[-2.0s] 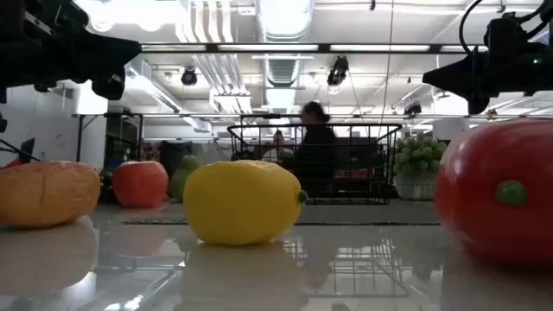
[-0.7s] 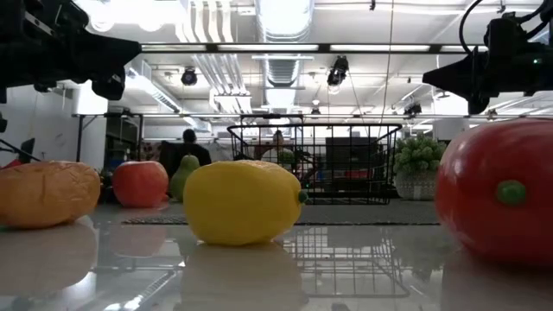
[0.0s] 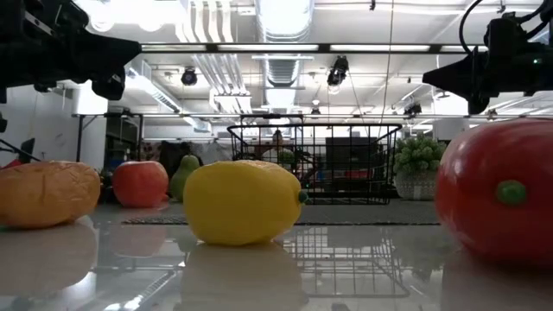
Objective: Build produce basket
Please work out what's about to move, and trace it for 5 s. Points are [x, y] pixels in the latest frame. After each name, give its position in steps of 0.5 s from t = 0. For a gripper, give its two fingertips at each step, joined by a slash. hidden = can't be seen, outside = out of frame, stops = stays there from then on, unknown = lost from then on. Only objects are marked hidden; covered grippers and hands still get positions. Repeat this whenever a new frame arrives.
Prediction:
red apple: [140, 184] [140, 184] [140, 184] [140, 184] [140, 184] [140, 184] [140, 184] [140, 184] [140, 184] [145, 174] [154, 158]
robot's left gripper: [142, 63]/[142, 63] [142, 62]/[142, 62] [134, 4]/[134, 4] [160, 22]/[160, 22] [168, 96]/[168, 96] [136, 131]/[136, 128] [141, 145]/[129, 141] [149, 144]/[142, 146] [144, 147]/[133, 148] [143, 160]/[128, 165] [140, 178]/[126, 187]
robot's right gripper: [423, 88]/[423, 88] [423, 88]/[423, 88] [423, 91]/[423, 91] [421, 48]/[421, 48] [405, 27]/[405, 27] [402, 35]/[402, 35] [401, 39]/[401, 39] [401, 44]/[401, 44] stops

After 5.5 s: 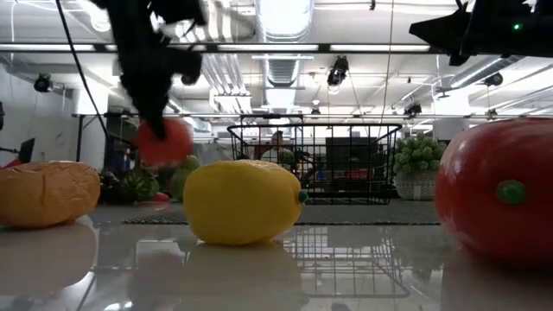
red apple: [163, 143] [264, 37] [305, 95] [294, 162] [282, 176] [278, 182] stops
robot's left gripper: [164, 137]/[164, 133] [260, 48]/[272, 28] [293, 105]/[308, 96] [279, 161]/[296, 161] [267, 168]/[282, 173] [269, 175]/[284, 180] [268, 173]/[285, 179] [274, 115]/[291, 111] [245, 64]/[252, 49] [98, 111]/[127, 110] outside/[34, 181]

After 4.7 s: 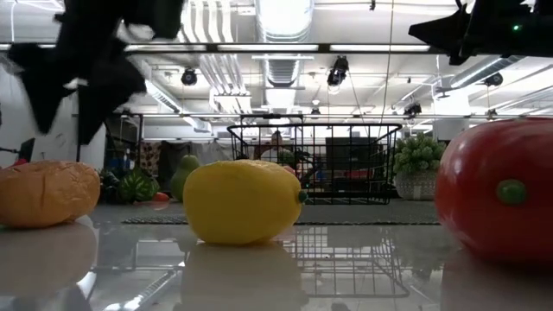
watermelon slice: hidden hidden hidden hidden [157, 101] [261, 2] [312, 9] [338, 3] [342, 3] [348, 5] [345, 22]
robot's left gripper: [34, 134]/[70, 147] outside/[34, 196] [7, 190]/[29, 202] [29, 182]/[40, 188] [173, 86]/[180, 83] outside outside outside outside outside outside
robot's right gripper: [400, 46]/[400, 46] [400, 46]/[400, 46] [400, 46]/[400, 46] [400, 46]/[400, 46] [399, 47]/[399, 47] [403, 8]/[394, 23] outside outside outside outside outside

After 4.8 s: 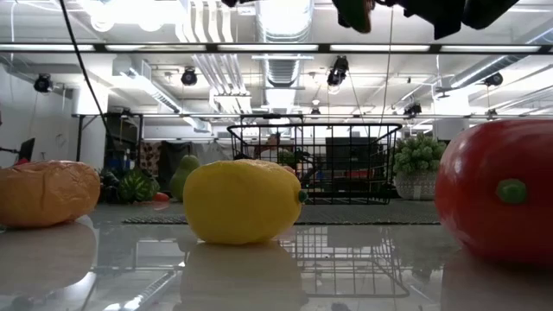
watermelon slice: [353, 7] [341, 49] [336, 98] [331, 138] [332, 156] [326, 165] [321, 173] [317, 178] stops
robot's left gripper: outside [253, 29]/[257, 16] [239, 19]/[245, 3] [238, 19]/[244, 3] [239, 16]/outside [239, 16]/outside [236, 25]/[246, 11] [236, 43]/[249, 34] [208, 96]/[224, 95] [179, 135]/[199, 133] [177, 163]/[199, 164]
robot's right gripper: outside [323, 47]/[322, 52] [309, 100]/[310, 100] [311, 148]/[312, 148] [323, 162]/[323, 161] [323, 162]/[323, 161] [323, 128]/[324, 128] [340, 62]/[338, 69] [361, 30]/[354, 42] [367, 41]/[360, 53] [367, 42]/[360, 54]

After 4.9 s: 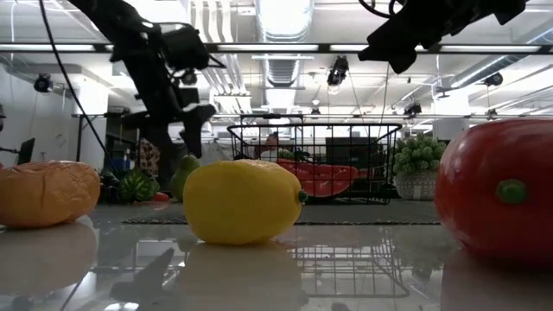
green pear: [188, 180] [189, 180] [202, 153] [233, 87] [263, 80] [293, 112] [322, 144] [321, 161] [315, 170] stops
robot's left gripper: [176, 158]/[197, 157] [184, 167]/[198, 169] [186, 156]/[194, 157] [215, 77]/[221, 73] [266, 55]/[271, 48] [308, 79]/[315, 72] [319, 129]/[326, 126] [303, 149]/[310, 148] [305, 161]/[312, 161] [303, 160]/[315, 160] [299, 128]/[310, 125]
robot's right gripper: [367, 42]/[360, 54] [367, 43]/[361, 56] [370, 49]/[364, 61] [394, 46]/[385, 58] [413, 46]/[402, 57] [421, 28]/[413, 34] stops

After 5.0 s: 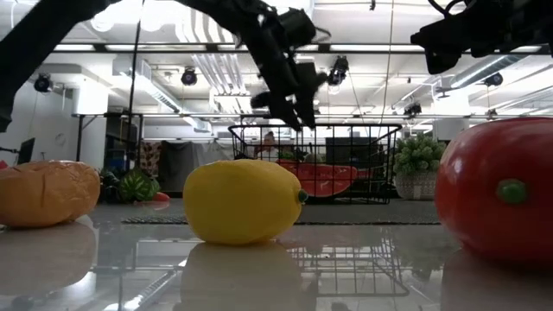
round orange: hidden hidden hidden hidden hidden hidden hidden hidden [427, 84] [394, 73] [361, 61]
robot's left gripper: [299, 128]/[310, 125] [309, 61]/[317, 54] [297, 31]/[302, 19] [278, 36]/[284, 27] stops
robot's right gripper: [420, 32]/[416, 36] [418, 43]/[414, 47] [422, 47]/[419, 52] [485, 129]/[488, 130] [478, 148]/[496, 149] [467, 170]/[495, 163] [473, 188]/[498, 175] [484, 185]/[501, 175] [449, 112]/[461, 105] [385, 46]/[386, 51] [355, 86]/[352, 88]

